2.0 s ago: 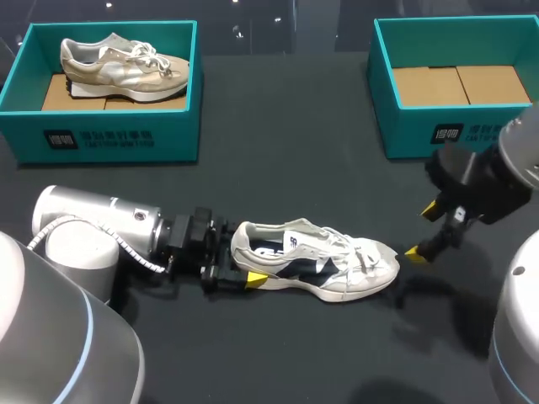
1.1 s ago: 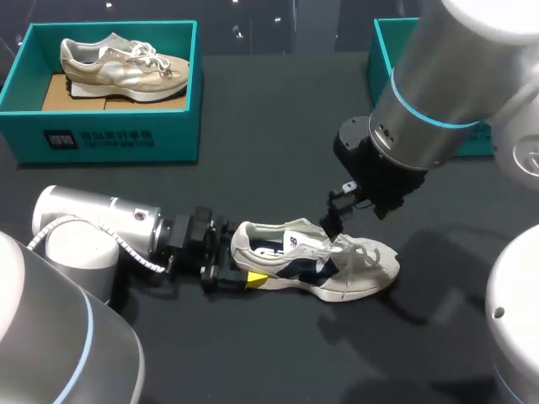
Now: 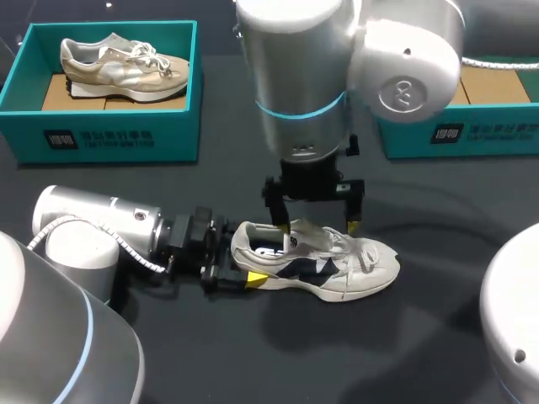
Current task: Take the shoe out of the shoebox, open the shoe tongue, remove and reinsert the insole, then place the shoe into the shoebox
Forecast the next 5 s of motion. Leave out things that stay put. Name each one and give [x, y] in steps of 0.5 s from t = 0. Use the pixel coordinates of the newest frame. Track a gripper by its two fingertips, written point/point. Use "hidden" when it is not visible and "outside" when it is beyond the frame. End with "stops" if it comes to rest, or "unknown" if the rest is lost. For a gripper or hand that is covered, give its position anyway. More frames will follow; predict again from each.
robot's right gripper: [289, 231]/[342, 228] [286, 233]/[336, 228] [278, 237]/[326, 230] [275, 246]/[319, 236] [278, 253]/[319, 240] [291, 258]/[319, 247] [302, 253]/[322, 246] [326, 244]/[327, 244] [336, 242]/[338, 242] [367, 242]/[368, 242] [382, 246]/[385, 246]

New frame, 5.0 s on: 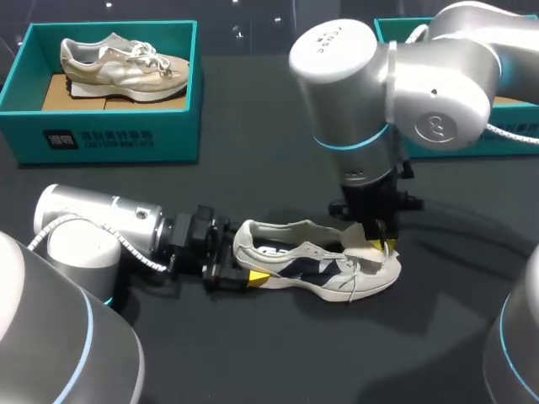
robot's right gripper: [382, 246]/[385, 246] [376, 251]/[412, 250] [372, 225]/[401, 217] [321, 194]/[327, 190] [294, 203]/[294, 203] [269, 231]/[269, 231] [275, 234]/[275, 234] [271, 240]/[271, 240] [279, 247]/[279, 247] [297, 249]/[297, 248] [307, 255]/[309, 244]

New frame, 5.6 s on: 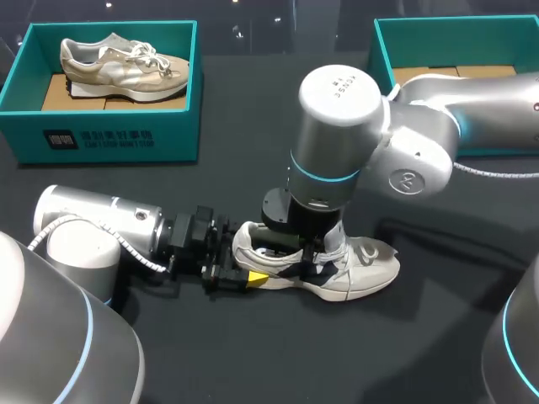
black insole with white logo: [313, 263] [314, 263] [315, 263] [317, 259] [314, 254] [304, 248] [286, 242] [279, 240] [279, 240] [279, 239] [267, 233]
robot's right gripper: [304, 268]/[306, 254] [308, 268]/[308, 264] [306, 268]/[307, 266] [314, 261]/[314, 259] [316, 248]/[315, 246] [297, 242]/[297, 240] [277, 237]/[277, 235] [279, 236]/[277, 225] [270, 236]/[267, 225] [263, 244]/[261, 235] [248, 234]/[247, 232]

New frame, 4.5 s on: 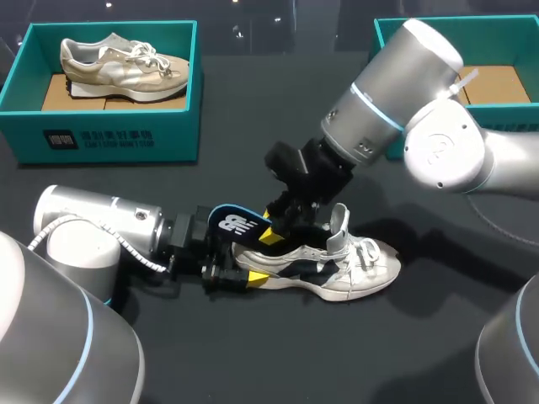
black insole with white logo: [279, 239] [267, 233] [260, 228] [256, 194] [295, 185] [336, 193] [352, 210] [362, 223] [368, 231] stops
robot's left gripper: [272, 243]/[268, 277] [271, 243]/[268, 277] [272, 243]/[268, 277] [272, 243]/[268, 277] [272, 243]/[268, 277] [272, 243]/[268, 277] [272, 243]/[268, 277] [272, 243]/[268, 277] [272, 243]/[268, 277] [271, 243]/[266, 280] [254, 240]/[252, 278]
robot's right gripper: [263, 244]/[261, 235] [248, 234]/[247, 232] [242, 229]/[242, 227] [244, 188]/[243, 186] [277, 171]/[277, 169] [322, 178]/[321, 177] [349, 195]/[348, 194] [356, 202]/[355, 201] [361, 215]/[360, 213] stops

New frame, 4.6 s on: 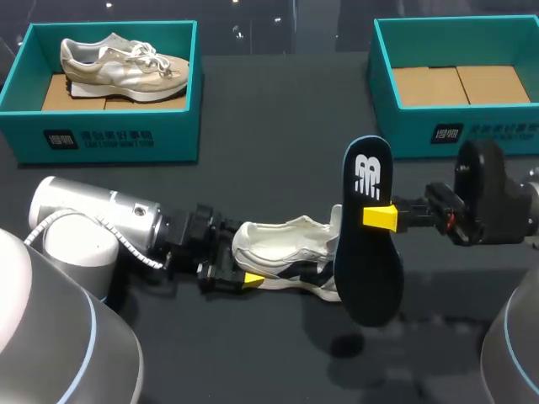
white and navy sneaker: [317, 261] [317, 261] [317, 261] [317, 261] [317, 261] [317, 261] [317, 261] [317, 261] [317, 261] [317, 260] [306, 254]
robot's left gripper: [268, 242]/[264, 280] [253, 240]/[252, 278] [250, 234]/[249, 273] [247, 227]/[246, 267] [251, 221]/[248, 260] [252, 223]/[248, 262] [263, 215]/[257, 254] [287, 201]/[283, 240] [301, 221]/[298, 244] [301, 238]/[301, 243] [295, 232]/[295, 234]

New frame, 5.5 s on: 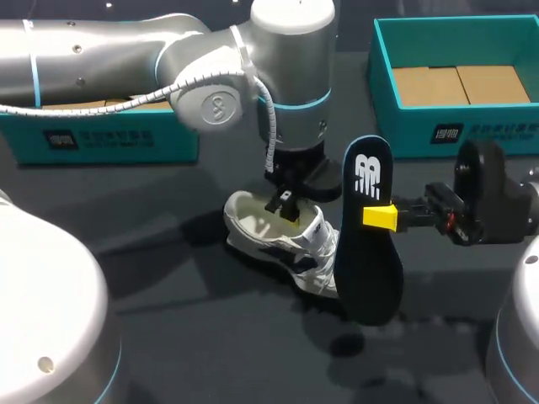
white and navy sneaker: [302, 248] [296, 243] [287, 244] [286, 252] [293, 259] [302, 263] stops
robot's left gripper: [294, 225]/[293, 226] [294, 213]/[293, 213] [297, 215]/[295, 216] [298, 232]/[296, 232] [306, 238]/[304, 238] [317, 244]/[315, 244] [344, 227]/[314, 231] [351, 184]/[307, 201] [341, 161]/[305, 188] [331, 142]/[308, 175] [326, 124]/[315, 161]

